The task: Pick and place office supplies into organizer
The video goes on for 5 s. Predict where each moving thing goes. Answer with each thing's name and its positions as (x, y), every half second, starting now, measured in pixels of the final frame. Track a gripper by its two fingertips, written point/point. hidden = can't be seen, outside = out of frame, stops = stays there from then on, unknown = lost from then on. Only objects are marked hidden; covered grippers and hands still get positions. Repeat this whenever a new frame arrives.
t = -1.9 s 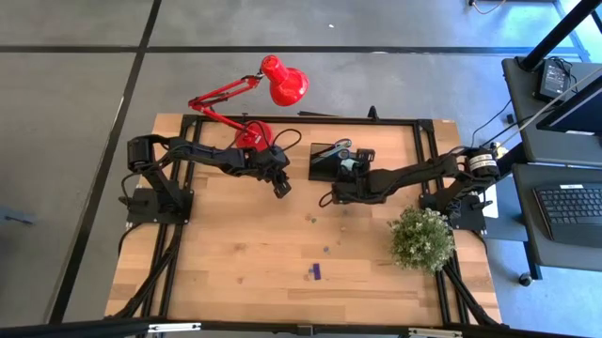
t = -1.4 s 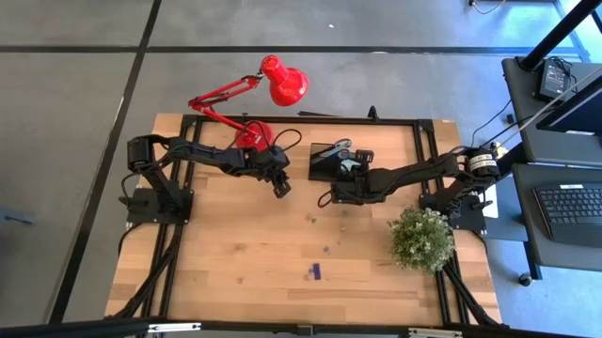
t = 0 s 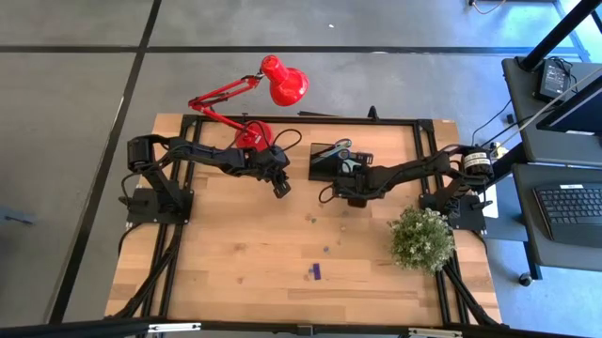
robot's left gripper: (286, 174)/(288, 178) (286, 174)/(288, 178) (286, 174)/(288, 178) (286, 175)/(288, 179) (287, 176)/(289, 180) (295, 185)/(295, 189) (311, 209)/(310, 217) (310, 214)/(307, 224) (315, 213)/(312, 223) (320, 214)/(316, 223) (320, 216)/(315, 225)
robot's right gripper: (355, 177)/(355, 172) (349, 187)/(351, 176) (352, 186)/(355, 171) (348, 191)/(351, 175) (354, 203)/(356, 187) (362, 206)/(363, 191) stops

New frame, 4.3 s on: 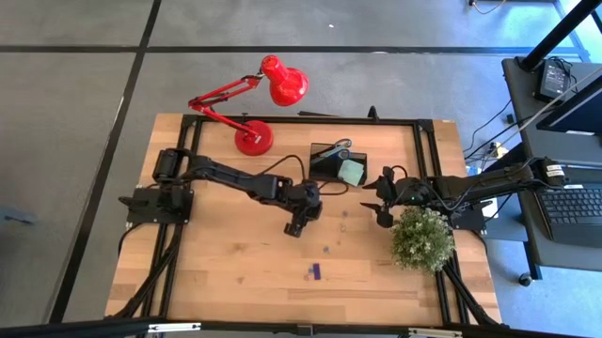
robot's left gripper: (316, 211)/(313, 220) (321, 214)/(317, 223) (320, 218)/(315, 227) (317, 219)/(312, 227) (314, 221)/(310, 229) (313, 221)/(309, 226) (310, 221)/(306, 227) (309, 222)/(306, 227) (311, 221)/(307, 227) (306, 218)/(300, 224) (307, 218)/(301, 223)

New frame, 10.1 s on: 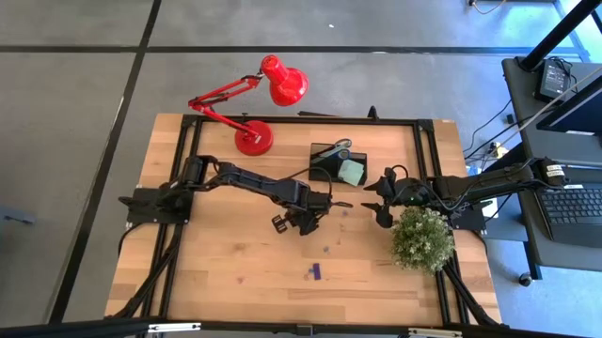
robot's left gripper: (301, 221)/(298, 223) (303, 221)/(301, 223) (306, 218)/(304, 220) (307, 211)/(307, 211) (312, 209)/(311, 212) (310, 219)/(311, 228) (309, 215)/(312, 223) (305, 216)/(308, 224) (304, 214)/(307, 221) (307, 216)/(308, 220) (311, 212)/(311, 215)

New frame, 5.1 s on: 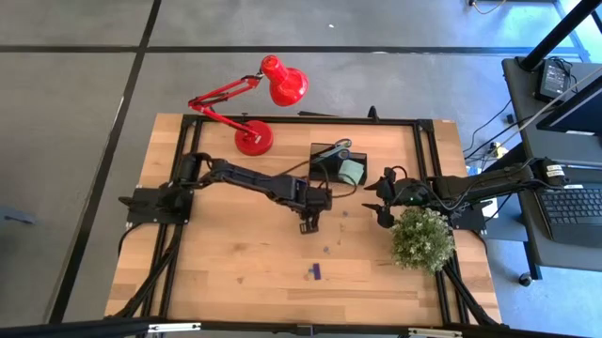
robot's left gripper: (313, 207)/(313, 210) (324, 176)/(325, 179) (321, 165)/(322, 167) (321, 171)/(322, 173) (320, 169)/(322, 174) (313, 183)/(314, 189) (303, 203)/(306, 209) (299, 208)/(303, 213) (299, 213)/(304, 217) stops

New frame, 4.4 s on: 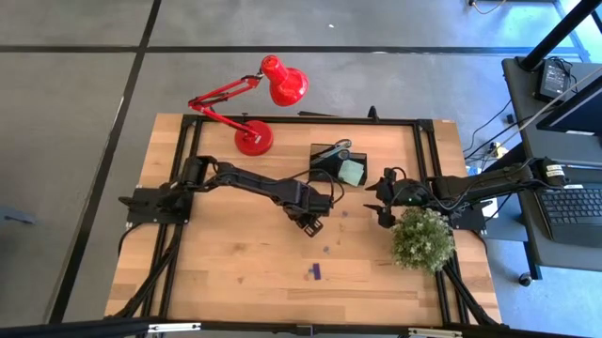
robot's left gripper: (299, 215)/(303, 220) (297, 213)/(304, 220) (295, 215)/(302, 221) (295, 214)/(300, 218) (295, 214)/(297, 217) (307, 202)/(308, 205) (323, 175)/(325, 178) (322, 168)/(323, 171) (321, 169)/(323, 174) (318, 180)/(319, 185) (308, 190)/(309, 195)

